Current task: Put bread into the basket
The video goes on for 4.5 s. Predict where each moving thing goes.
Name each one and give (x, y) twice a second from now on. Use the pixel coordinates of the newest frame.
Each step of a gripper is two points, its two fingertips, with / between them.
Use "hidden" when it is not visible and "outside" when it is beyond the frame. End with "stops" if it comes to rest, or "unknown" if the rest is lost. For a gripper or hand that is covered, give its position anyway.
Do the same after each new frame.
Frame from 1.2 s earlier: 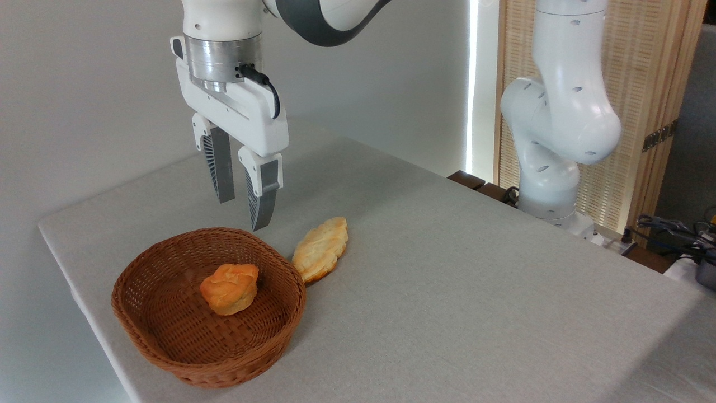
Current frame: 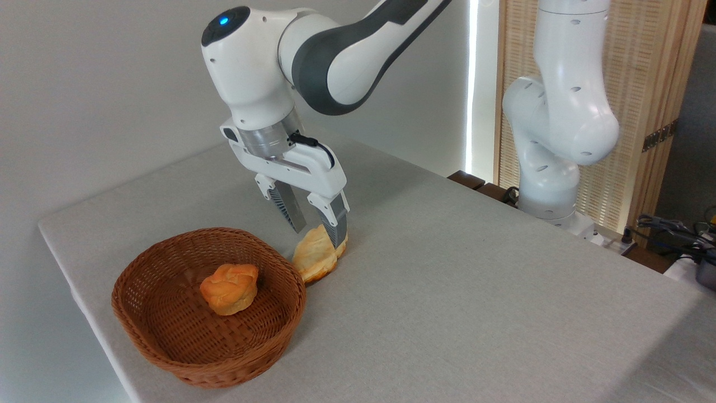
long pale braided bread: (320, 250) (320, 250) (320, 250) (322, 252) (324, 249) (316, 224) (250, 208) (197, 237) (187, 273) (188, 280)
robot gripper: (300, 231)/(338, 247) (306, 238)/(340, 253) (308, 239)/(338, 254) (311, 242)/(339, 256) (314, 240)/(335, 250) (308, 210)/(325, 221) (246, 195)/(263, 208) (197, 224)/(215, 238) (178, 232)/(206, 257) (203, 208)/(237, 234)

